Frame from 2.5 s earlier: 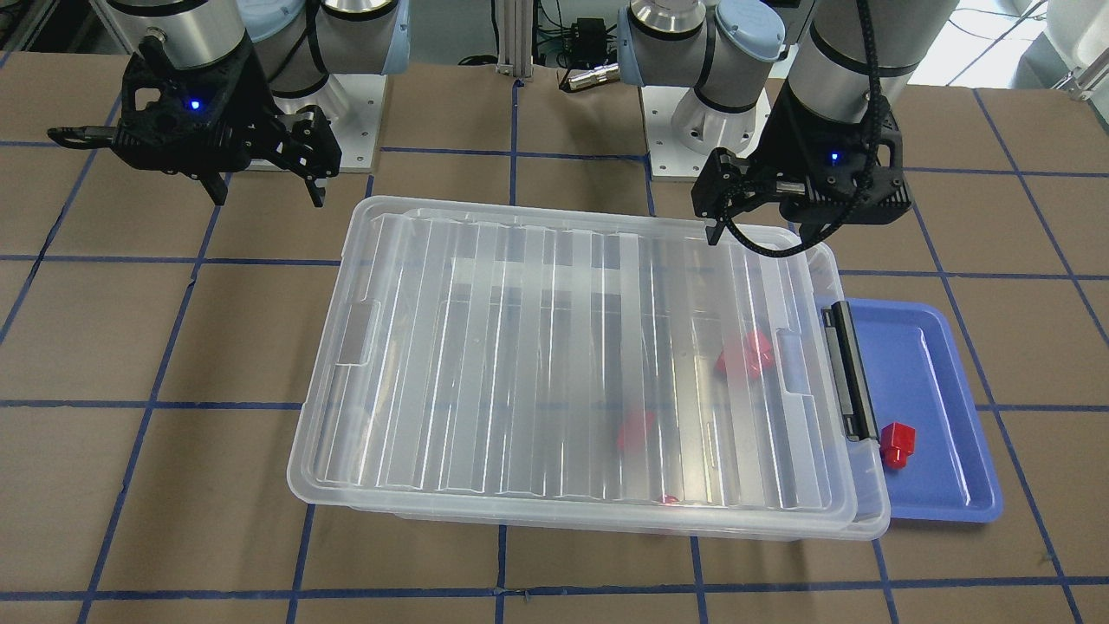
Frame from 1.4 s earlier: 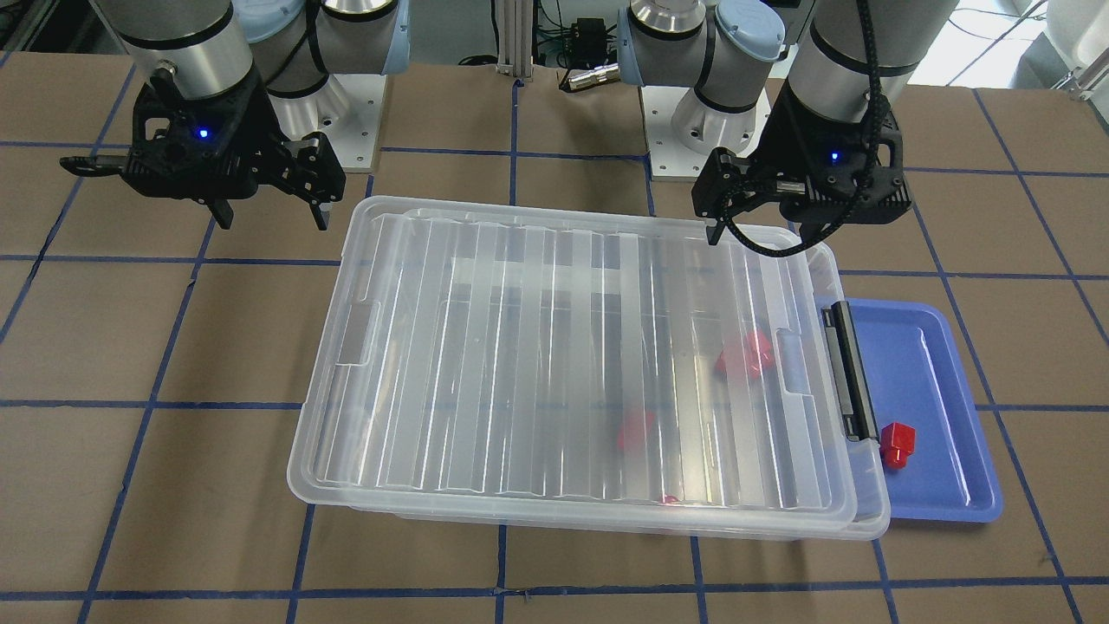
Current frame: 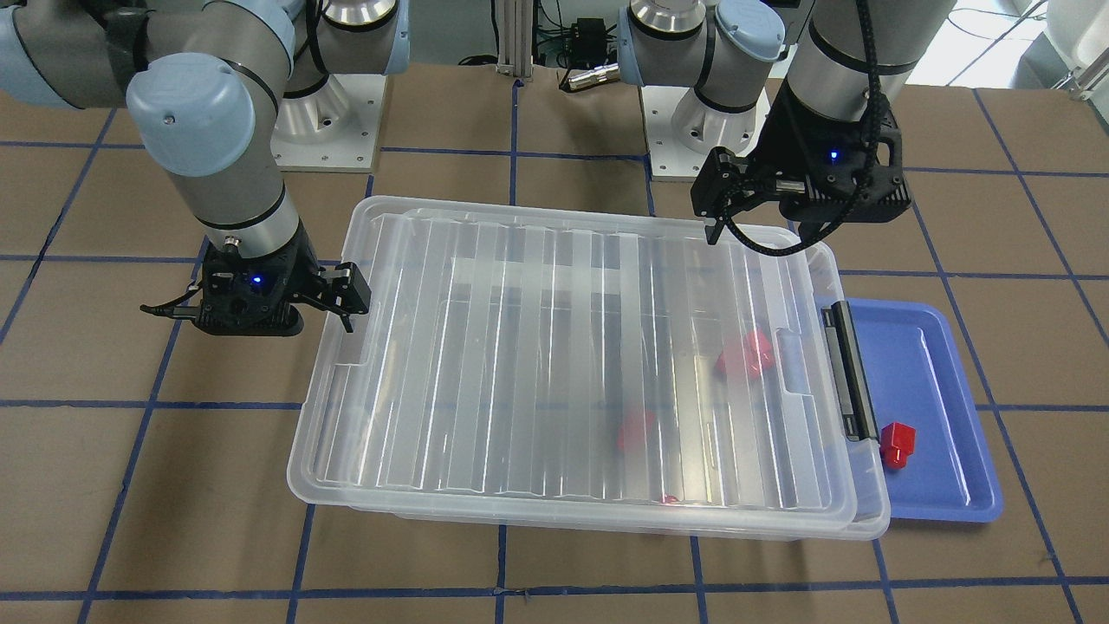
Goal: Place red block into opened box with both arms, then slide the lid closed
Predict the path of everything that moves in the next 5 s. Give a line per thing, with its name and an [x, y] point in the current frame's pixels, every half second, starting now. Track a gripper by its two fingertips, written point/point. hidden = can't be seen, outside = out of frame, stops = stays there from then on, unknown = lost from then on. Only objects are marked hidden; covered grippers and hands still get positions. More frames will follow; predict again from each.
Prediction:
clear plastic lid: [574, 359] [547, 359] [506, 356] [463, 353] [426, 350] stops
red block: [896, 445] [896, 445] [896, 445] [896, 445] [896, 445] [896, 445] [896, 445] [904, 446] [925, 447] [947, 448] [938, 444]
robot's left gripper: [797, 241]/[713, 240] [794, 243]/[710, 241] [796, 244]/[712, 242] [881, 293]/[800, 288] [994, 370]/[920, 352] [983, 430]/[920, 403] [956, 444]/[900, 416] [931, 444]/[878, 421] [915, 455]/[874, 439] [924, 449]/[900, 441] [976, 439]/[947, 430]
robot's right gripper: [347, 326]/[271, 326] [316, 333]/[236, 331] [251, 341]/[168, 335] [191, 342]/[107, 334] [184, 336]/[99, 328] [250, 245]/[159, 243] [275, 214]/[180, 213] stops

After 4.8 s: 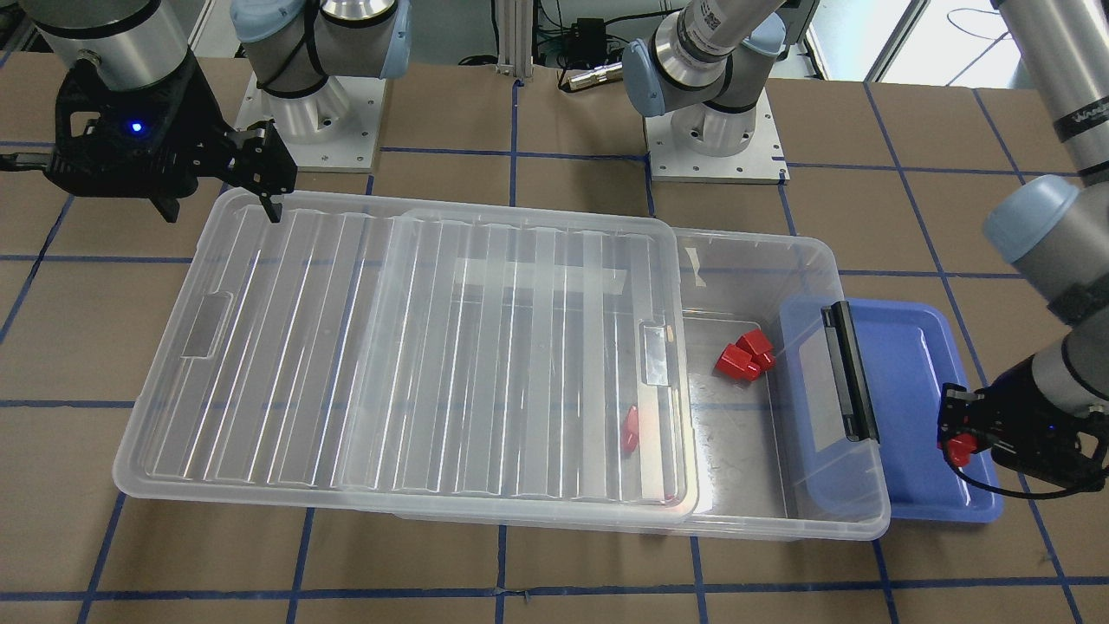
clear plastic lid: [426, 350] [426, 350] [426, 350] [426, 350] [426, 350] [426, 350] [430, 350] [438, 351] [445, 352] [498, 355] [551, 358]
red block: [962, 449] [888, 435] [814, 421] [756, 410] [749, 409] [742, 408] [737, 408] stops
robot's left gripper: [965, 445]/[938, 436] [920, 412]/[889, 404] [789, 384]/[762, 382] [766, 407]/[741, 405] [757, 400]/[733, 399] [750, 401]/[727, 401] [766, 412]/[725, 411] [803, 388]/[730, 387] [802, 321]/[715, 312] [794, 293]/[706, 283] [797, 270]/[709, 259]
robot's right gripper: [274, 216]/[179, 216] [272, 216]/[177, 215] [271, 216]/[177, 216] [268, 218]/[173, 217] [243, 222]/[148, 221] [117, 231]/[20, 234] [88, 244]/[1, 243] [138, 290]/[61, 289] [194, 302]/[116, 306] [264, 314]/[187, 315] [332, 312]/[256, 311]

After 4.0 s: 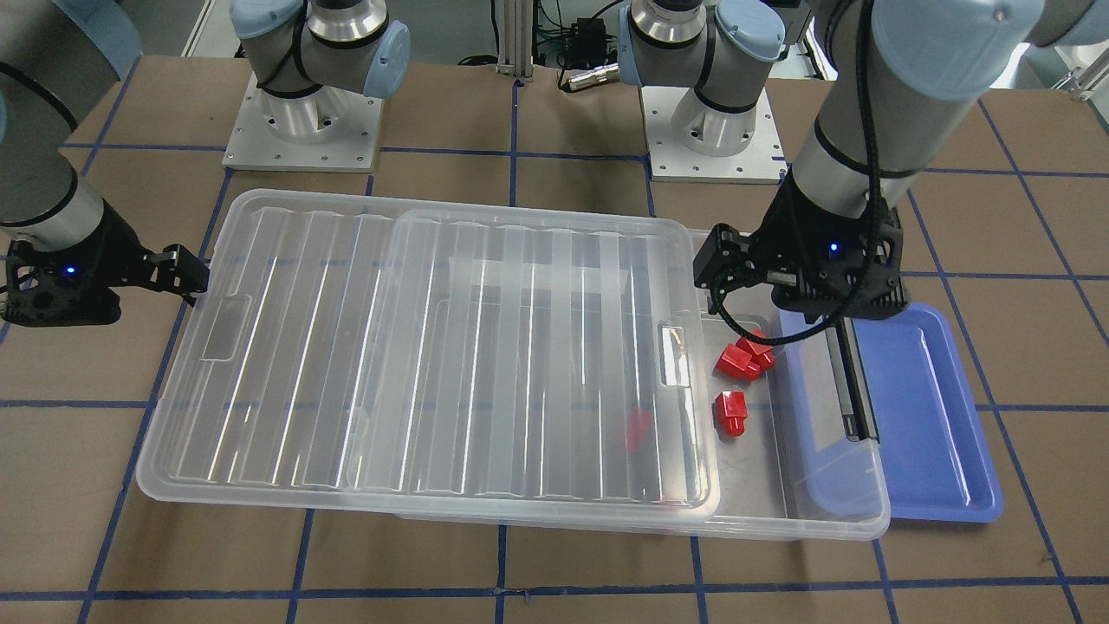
clear plastic lid: [445, 352] [499, 355] [552, 358] [593, 361] stops
robot's left gripper: [802, 320]/[715, 311] [794, 293]/[706, 283] [797, 269]/[709, 259] [804, 266]/[716, 256] [807, 265]/[719, 257] [810, 261]/[722, 255] [811, 259]/[723, 256] [804, 258]/[717, 256] stops
robot's right gripper: [195, 303]/[117, 306] [265, 314]/[189, 315] [333, 312]/[257, 311] [324, 292]/[241, 290] [330, 224]/[238, 224] stops

